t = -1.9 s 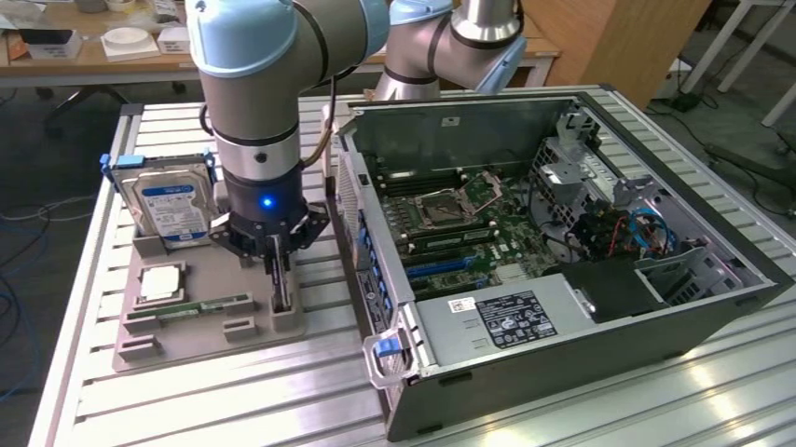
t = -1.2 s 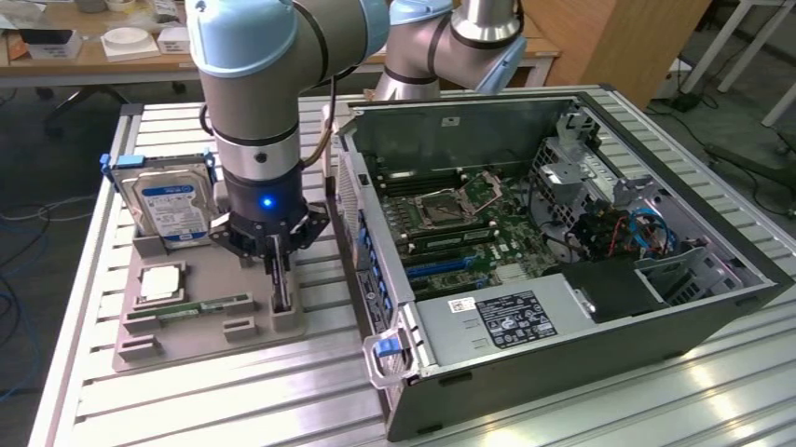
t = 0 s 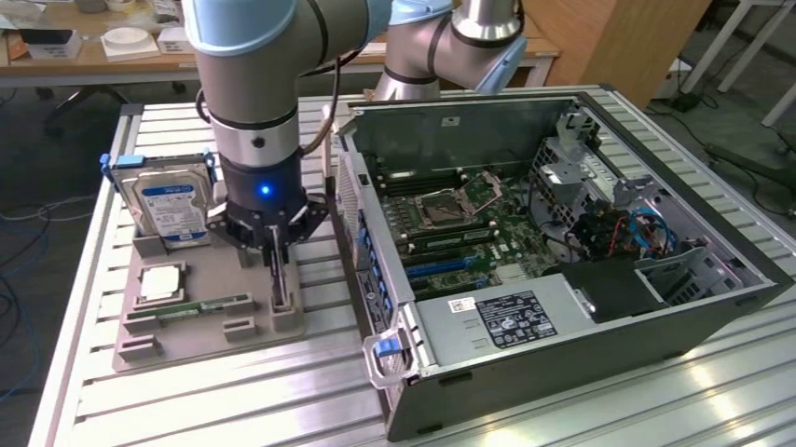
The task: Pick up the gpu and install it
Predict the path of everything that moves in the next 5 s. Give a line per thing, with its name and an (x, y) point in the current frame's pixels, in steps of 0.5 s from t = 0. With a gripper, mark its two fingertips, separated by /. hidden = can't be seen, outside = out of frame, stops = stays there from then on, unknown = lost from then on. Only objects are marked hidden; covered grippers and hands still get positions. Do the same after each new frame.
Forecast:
graphics card: (277, 267) (277, 261) (276, 256) (275, 253) (275, 250) (274, 247) (274, 245) (272, 235) (271, 225) (269, 215) (268, 206)
gripper: (283, 259)/(269, 261) (282, 253)/(268, 255) (281, 250)/(267, 252) (281, 250)/(267, 252) (281, 250)/(267, 252) (281, 246)/(266, 248) (280, 239)/(265, 241) (278, 229)/(263, 231) (277, 221)/(262, 223) (276, 213)/(260, 215) (274, 203)/(258, 204)

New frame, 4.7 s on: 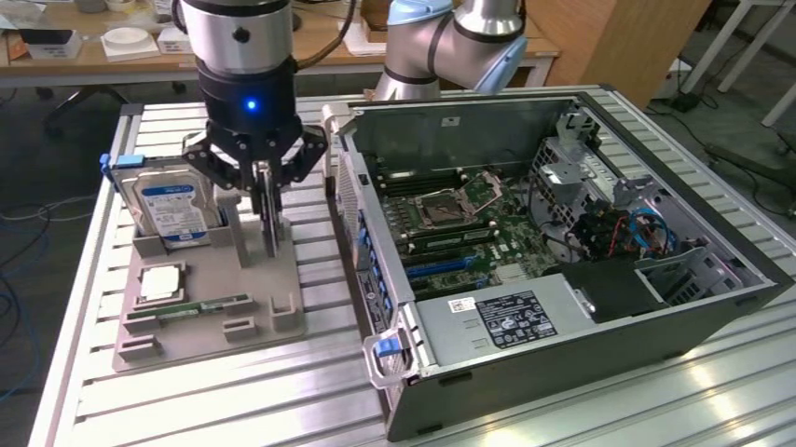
graphics card: (269, 211) (267, 202) (266, 193) (264, 181) (261, 166) (258, 150) (256, 134) (253, 119) (251, 107) (249, 95) (247, 86)
gripper: (275, 209)/(259, 210) (274, 198)/(258, 200) (272, 189)/(256, 191) (271, 178)/(254, 180) (269, 165)/(251, 167) (267, 151)/(249, 152) (265, 137)/(246, 139) (263, 124)/(244, 125) (261, 112)/(242, 113) (257, 91)/(237, 92) (257, 95)/(236, 96)

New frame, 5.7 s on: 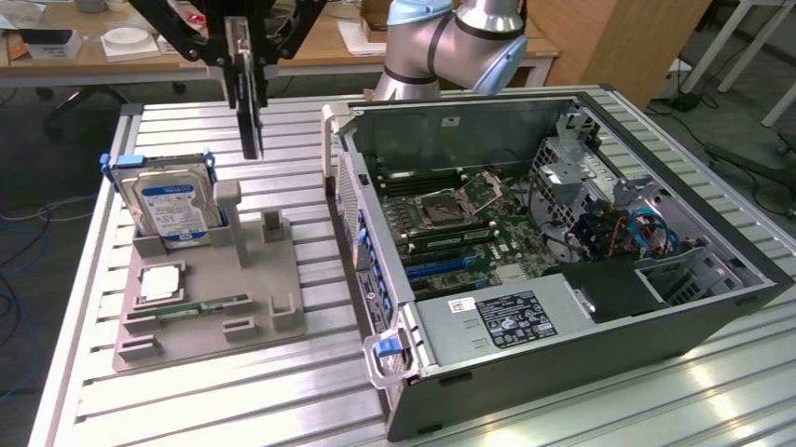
graphics card: (250, 96) (264, 99) (277, 104) (290, 109) (302, 113) (322, 115) (343, 116) (360, 117) (373, 119) (379, 120) (385, 121)
gripper: (259, 106)/(238, 107) (269, 111)/(249, 112) (287, 112)/(267, 113) (300, 118)/(281, 119) (308, 122)/(290, 123) (326, 122)/(308, 123) (347, 122)/(329, 123) (363, 121)/(345, 122) (374, 121)/(358, 122) (379, 124)/(363, 125) (383, 125)/(367, 126)

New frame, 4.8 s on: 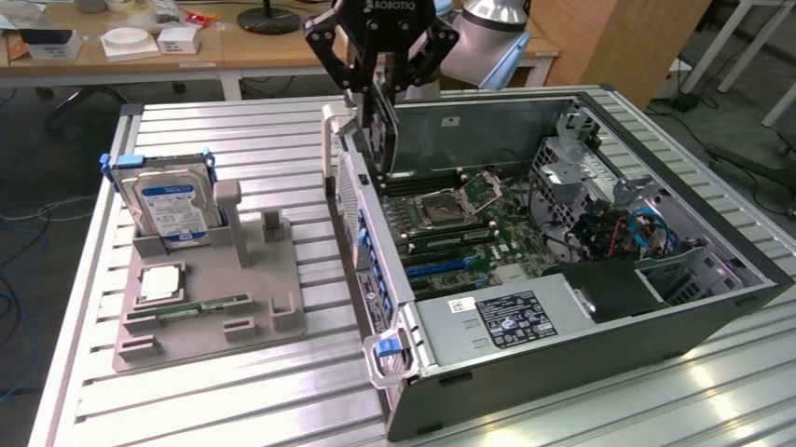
graphics card: (382, 120) (390, 121) (397, 121) (405, 121) (413, 122) (426, 122) (440, 122) (454, 122) (471, 122) (488, 123) (505, 124)
gripper: (382, 124)/(365, 126) (386, 125)/(370, 126) (393, 125)/(377, 126) (401, 125)/(385, 126) (411, 125)/(395, 126) (418, 125)/(403, 127) (430, 126)/(415, 127) (450, 125)/(435, 126) (469, 125)/(454, 126) (487, 126)/(473, 127) (505, 126)/(491, 128)

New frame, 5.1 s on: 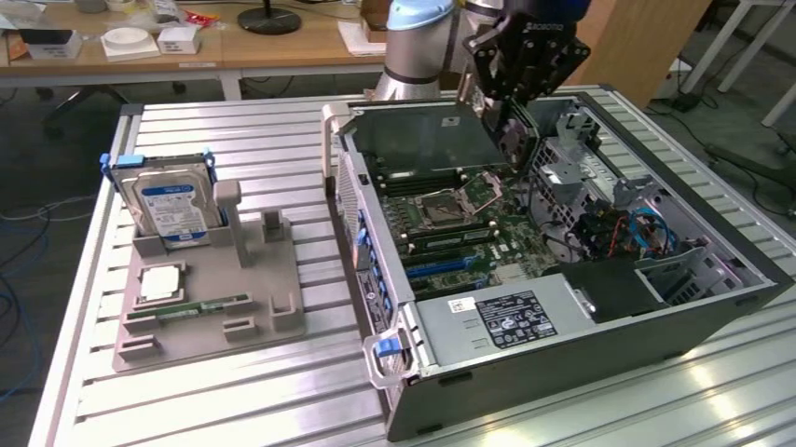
graphics card: (509, 124) (522, 123) (531, 123) (532, 123) (534, 123) (535, 123) (534, 122) stops
gripper: (508, 127)/(495, 128) (524, 127)/(511, 128) (537, 127)/(525, 128) stops

